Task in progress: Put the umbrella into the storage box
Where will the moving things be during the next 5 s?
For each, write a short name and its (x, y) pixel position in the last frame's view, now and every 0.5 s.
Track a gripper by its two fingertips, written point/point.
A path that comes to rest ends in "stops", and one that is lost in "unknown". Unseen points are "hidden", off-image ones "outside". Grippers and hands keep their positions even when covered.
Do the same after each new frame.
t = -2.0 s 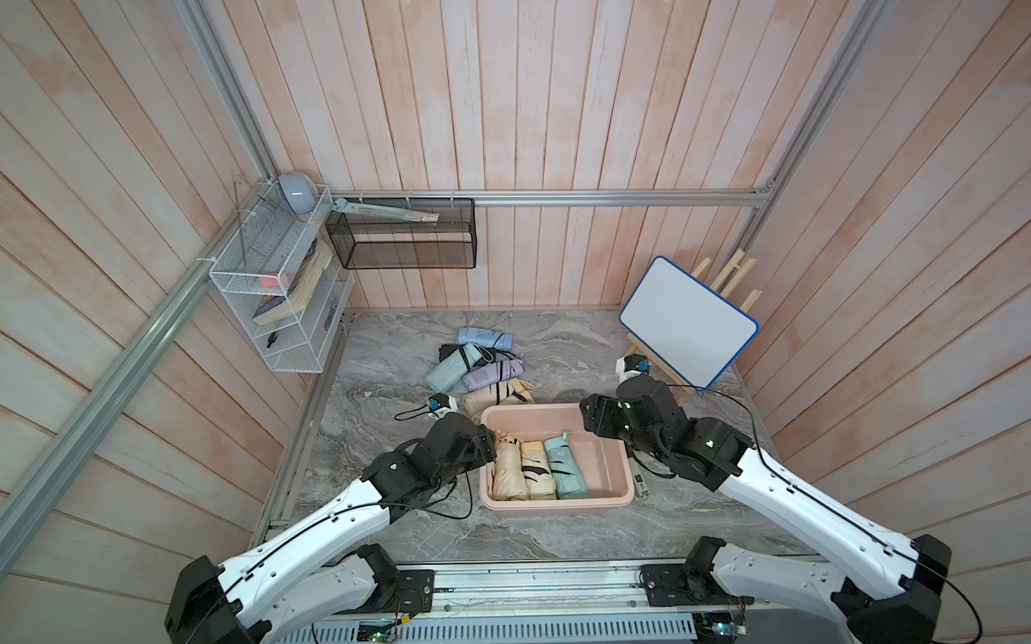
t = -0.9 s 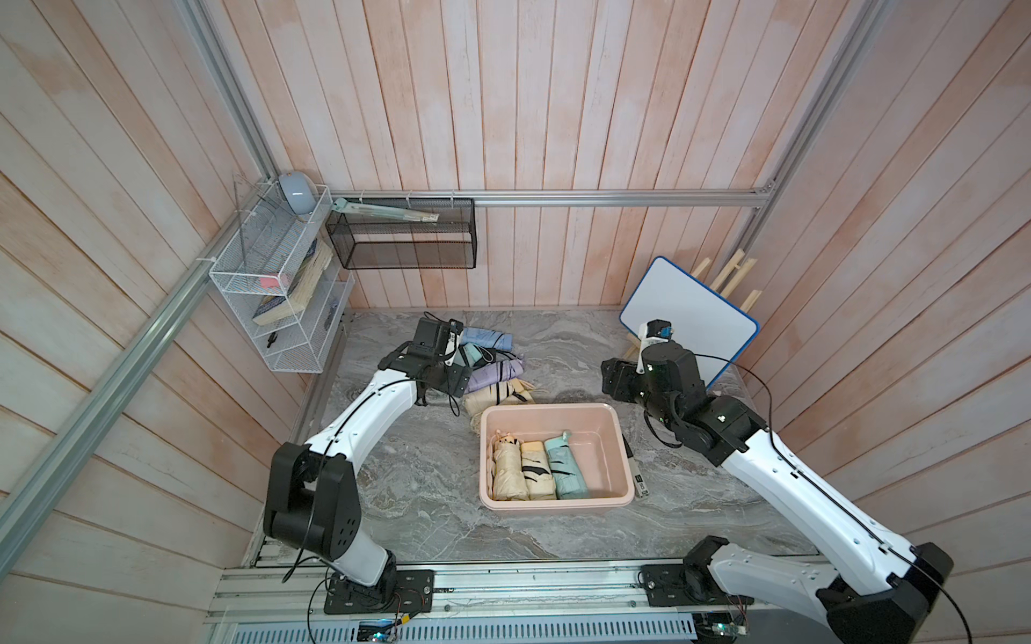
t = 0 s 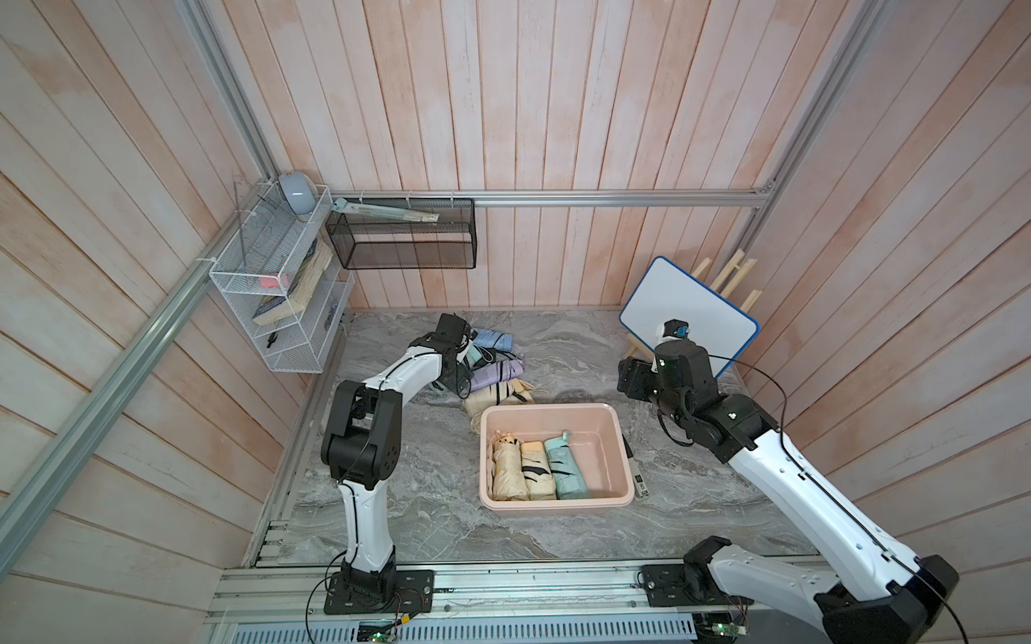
mint green folded umbrella: (453, 367) (453, 367) (451, 363) (460, 365) (491, 387) (523, 410) (549, 438) (565, 461) (573, 466) stops
robot's left gripper: (430, 359)/(458, 381) (433, 364)/(457, 384) (438, 372)/(452, 383) (429, 349)/(446, 357) (489, 373)/(507, 375) (520, 422)/(537, 418) (544, 465)/(562, 461) (559, 479)/(578, 476) (562, 482)/(589, 476) (548, 462)/(580, 453) (461, 416)/(500, 408)
robot's right gripper: (621, 364)/(651, 370) (619, 365)/(649, 371) (613, 371)/(643, 377) (605, 397)/(635, 404) (595, 438)/(620, 447) (583, 437)/(601, 452) (612, 414)/(635, 430) (630, 411)/(653, 428) (632, 408)/(655, 426) (626, 406)/(650, 425) (599, 415)/(625, 430)

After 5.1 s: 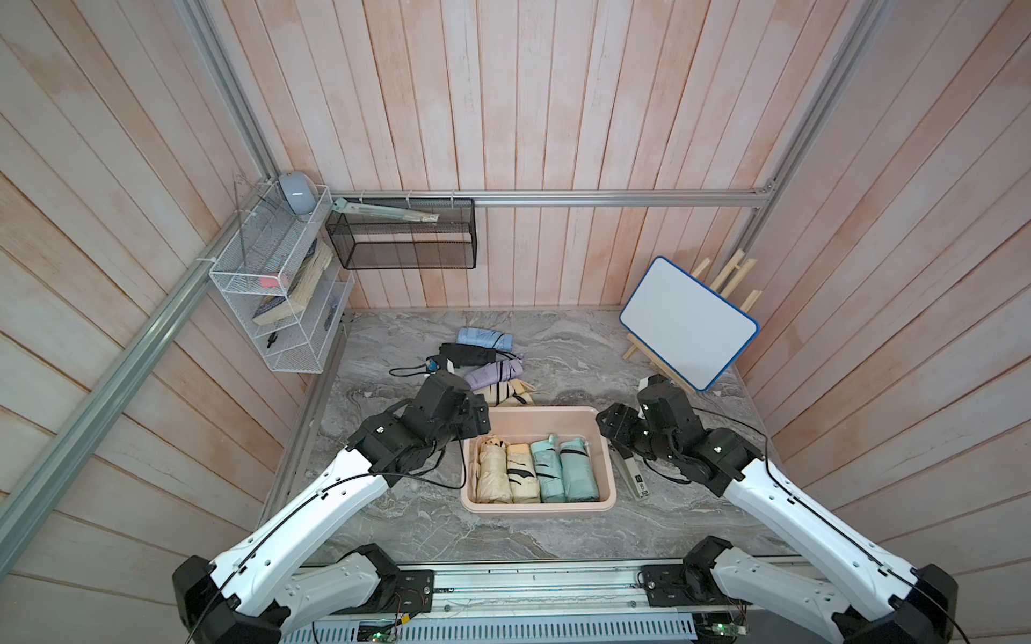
pink storage box: (540, 459) (540, 459) (530, 462) (515, 472) (523, 481) (536, 486) stops
mint green folded umbrella: (577, 469) (577, 469) (569, 469) (557, 480) (568, 496) (582, 506) stops
robot's left gripper: (447, 414)/(486, 407) (456, 431)/(484, 430) (458, 444)/(468, 443) (445, 451)/(452, 450) (465, 448)/(471, 448) (446, 415)/(481, 418) (448, 377)/(476, 395) (467, 380)/(487, 395) (472, 389)/(490, 405) (479, 388)/(498, 408) (481, 391)/(494, 403)
robot's right gripper: (598, 416)/(624, 430) (598, 420)/(622, 434) (590, 406)/(615, 417) (565, 382)/(591, 392) (540, 367)/(566, 376) (562, 354)/(589, 364) (578, 355)/(605, 365) (583, 357)/(610, 367) (586, 355)/(613, 366) stops

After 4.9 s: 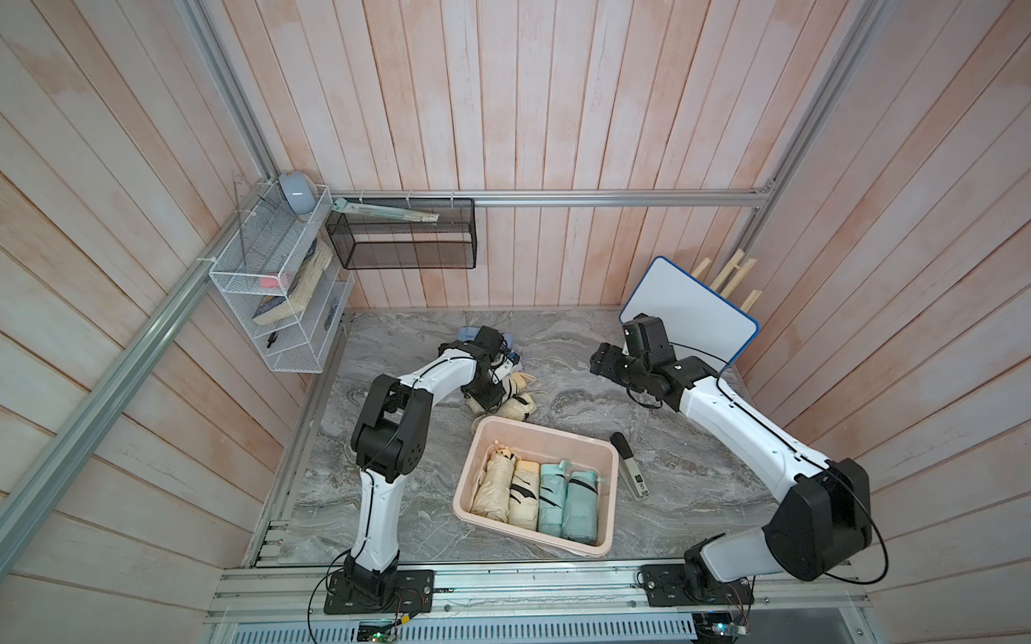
cream umbrella with black stripes: (496, 391) (492, 385) (493, 346) (498, 351) (499, 354) (506, 365) (527, 382) (518, 437) (506, 468) (495, 477) (490, 479)
robot's left gripper: (481, 391)/(494, 404) (470, 388)/(484, 400) (476, 358)/(492, 366) (486, 359)/(501, 365) (486, 362)/(501, 369) (471, 350)/(504, 365) (423, 345)/(465, 349) (441, 414)/(475, 405) (456, 436)/(482, 426) (463, 447)/(486, 439) (465, 446)/(487, 438)
robot's right gripper: (592, 358)/(619, 370) (594, 355)/(621, 368) (546, 346)/(568, 357) (510, 336)/(528, 347) (502, 336)/(512, 343) (506, 343)/(512, 347) (543, 357)/(550, 361) (525, 422)/(534, 425) (509, 447)/(519, 450) (497, 454)/(507, 457) (490, 456)/(509, 461)

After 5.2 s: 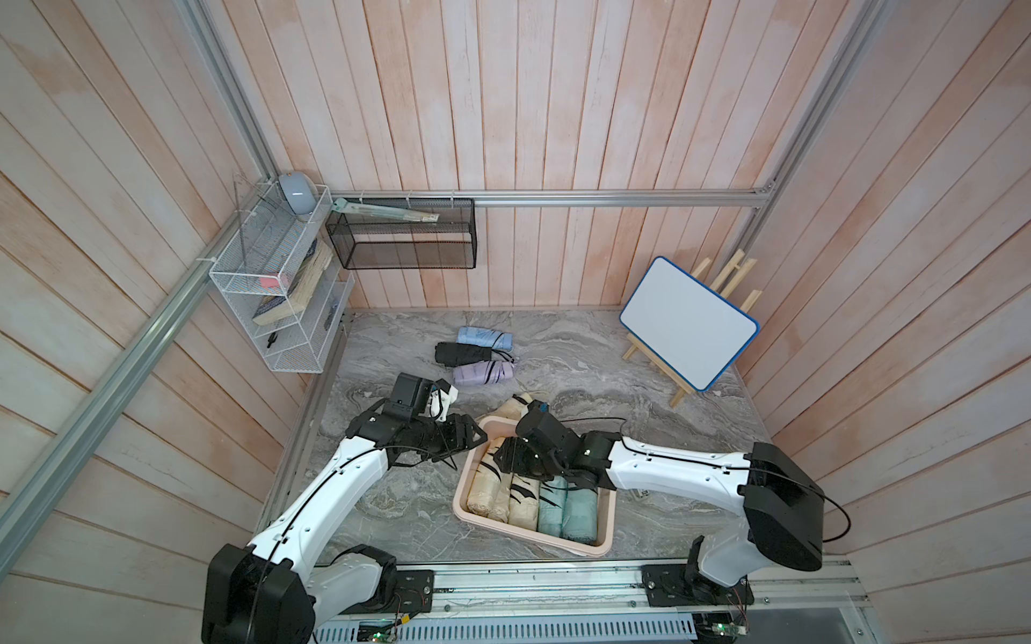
robot's left gripper: (465, 446)/(487, 438) (463, 448)/(485, 442) (476, 444)/(487, 444) (475, 445)/(481, 445) (455, 392)/(488, 398) (462, 365)/(488, 386) (463, 362)/(479, 387) (462, 365)/(475, 390) (465, 365)/(474, 385) (465, 369)/(471, 381) (456, 376)/(463, 386)
robot's right gripper: (495, 456)/(517, 462) (507, 446)/(530, 451) (559, 395)/(578, 404) (560, 371)/(578, 379) (560, 353)/(578, 362) (564, 352)/(582, 361) (574, 347)/(592, 356) (580, 344)/(598, 353) (581, 349)/(600, 358) stops

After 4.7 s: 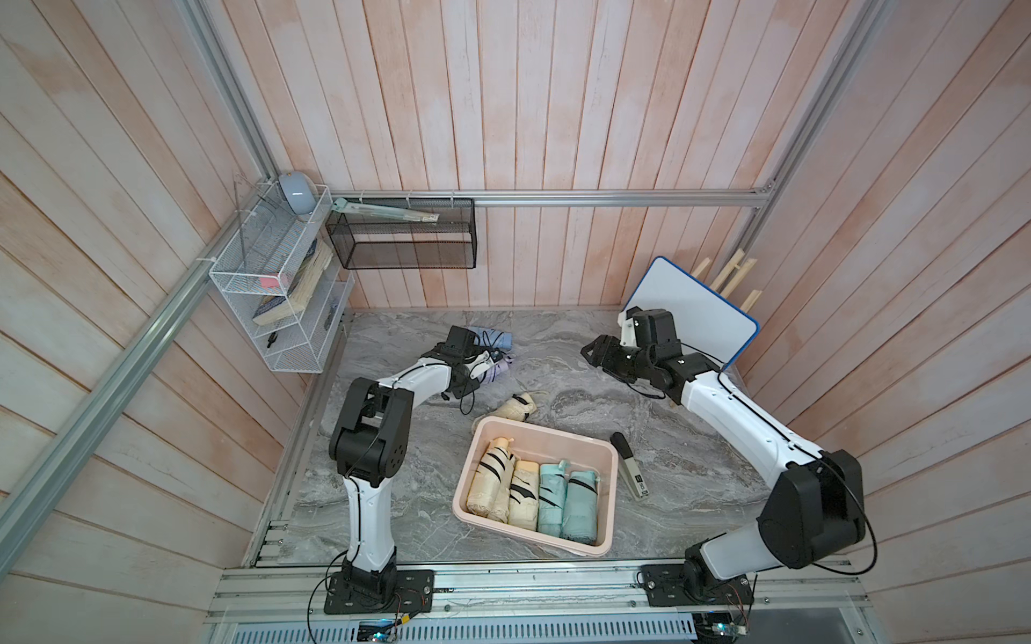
lavender folded umbrella: (482, 370) (478, 357) (487, 354) (494, 354) (497, 355) (501, 364) (507, 378) (541, 409) (536, 460) (528, 476) (524, 489)
robot's left gripper: (463, 372)/(469, 384) (453, 365)/(462, 374) (467, 364)/(476, 372) (472, 360)/(481, 369) (476, 363)/(485, 372) (471, 360)/(492, 381) (465, 350)/(500, 377) (460, 387)/(495, 393) (463, 433)/(494, 430) (463, 444)/(490, 440) (463, 444)/(490, 440)
robot's right gripper: (582, 351)/(600, 361) (565, 345)/(580, 358) (515, 343)/(529, 359) (499, 333)/(513, 349) (500, 335)/(509, 347) (501, 340)/(507, 348) (517, 356)/(523, 363) (548, 388)/(556, 393) (537, 436)/(547, 439) (523, 460)/(533, 462) (518, 463)/(535, 465)

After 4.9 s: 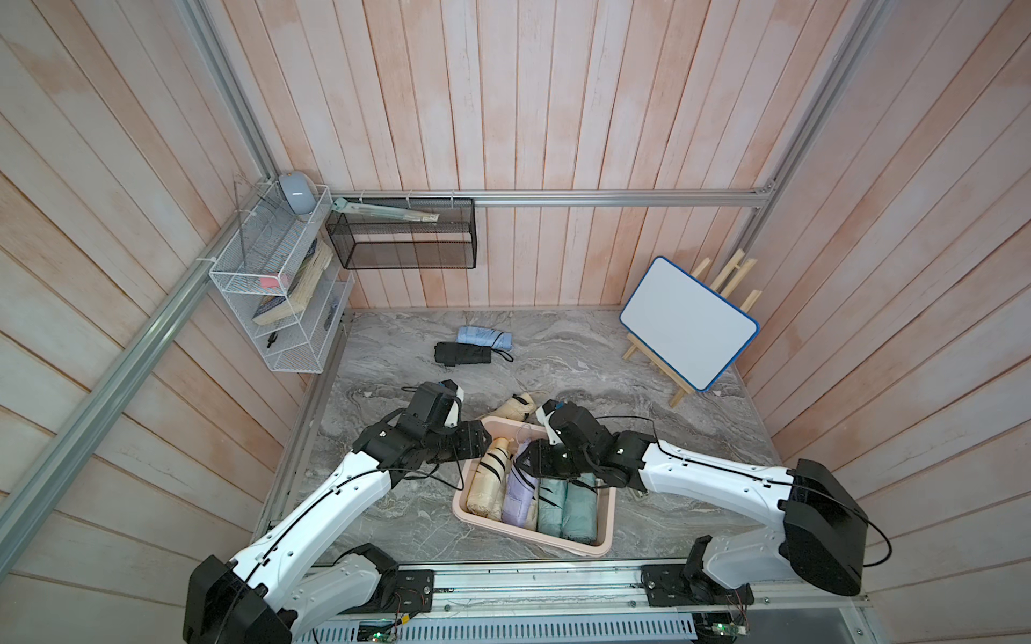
pink storage box: (536, 486) (536, 486) (536, 486) (536, 486) (534, 484) (510, 466) (462, 444) (446, 438) stops
mint green folded umbrella: (582, 506) (582, 506) (582, 506) (582, 506) (578, 504) (555, 486) (509, 457) (496, 448) stops
cream umbrella with black stripes: (490, 478) (490, 478) (490, 478) (490, 478) (488, 477) (466, 464) (421, 449) (407, 443) stops
lavender folded umbrella: (522, 488) (535, 493) (532, 493) (525, 491) (519, 488) (498, 471) (453, 450) (439, 445) stops
robot's left gripper: (463, 444)/(490, 440) (463, 444)/(490, 440) (463, 444)/(490, 440) (465, 444)/(487, 441) (467, 442)/(480, 442) (450, 430)/(457, 430) (399, 418)/(405, 418) (368, 401)/(394, 401) (382, 369)/(410, 363) (389, 361)/(416, 355) (389, 360)/(416, 355)
robot's right gripper: (517, 462)/(530, 464) (527, 454)/(552, 455) (534, 483)/(555, 482) (517, 488)/(536, 486) (521, 465)/(545, 463) (568, 393)/(592, 396) (565, 388)/(588, 393) (549, 394)/(573, 391) (529, 403)/(548, 393) (516, 406)/(533, 392) (514, 417)/(526, 408)

